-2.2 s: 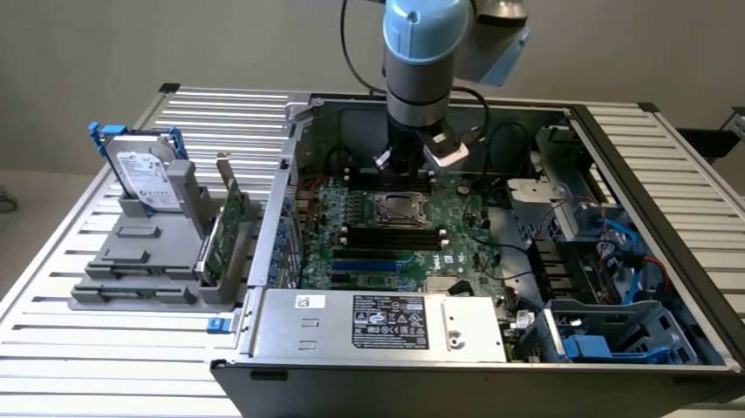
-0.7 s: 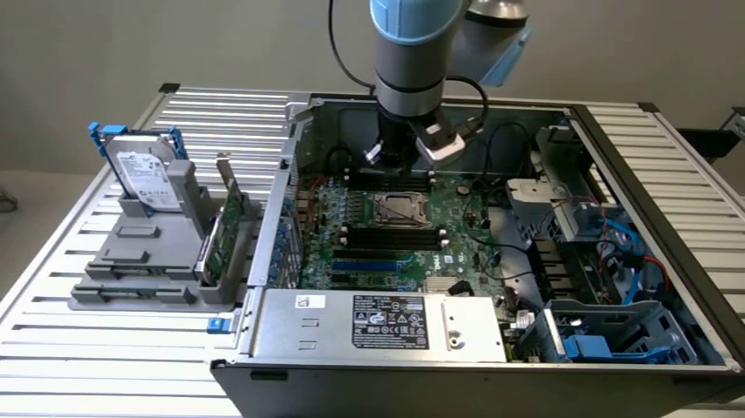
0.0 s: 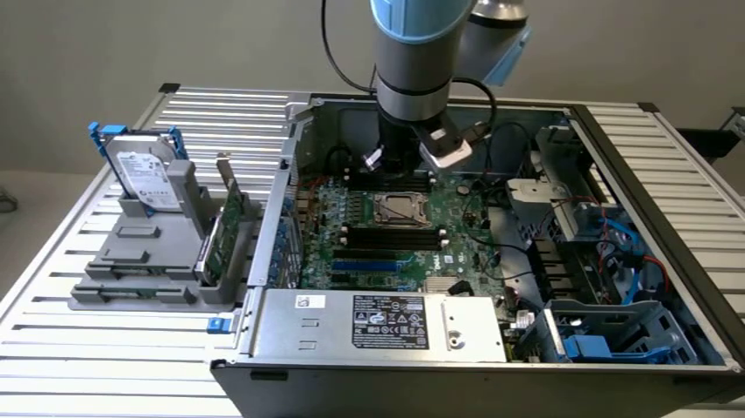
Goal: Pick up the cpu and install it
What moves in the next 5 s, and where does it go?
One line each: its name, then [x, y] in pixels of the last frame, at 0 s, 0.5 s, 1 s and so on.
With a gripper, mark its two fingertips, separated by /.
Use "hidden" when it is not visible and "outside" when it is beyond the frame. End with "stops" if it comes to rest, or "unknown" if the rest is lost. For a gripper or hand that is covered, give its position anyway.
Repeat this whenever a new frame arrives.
gripper: [406, 179]/[406, 178] [405, 187]/[405, 187] [400, 193]/[400, 193] [394, 198]/[394, 197] [388, 202]/[388, 202] [387, 206]/[387, 206] [385, 210]/[386, 210] [384, 210]/[385, 210] [382, 211]/[383, 211] stops

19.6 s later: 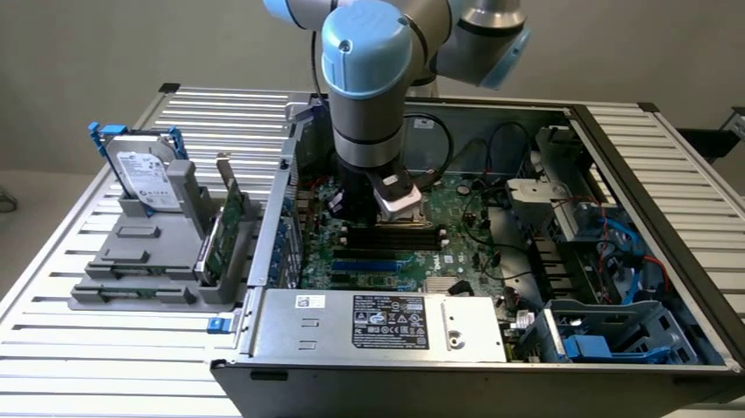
gripper: [370, 221]/[371, 221] [371, 215]/[371, 215] [371, 204]/[372, 204] [372, 193]/[372, 193] [373, 181]/[373, 181] [371, 173]/[371, 172] stops

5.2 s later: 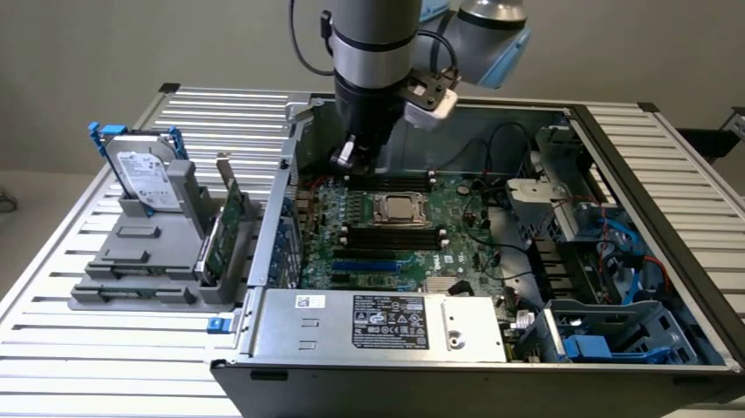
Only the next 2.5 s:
gripper: [366, 173]/[366, 173] [363, 175]/[364, 175] [361, 177]/[361, 177] [359, 181]/[359, 181] [358, 185]/[358, 185] [357, 189]/[357, 189]

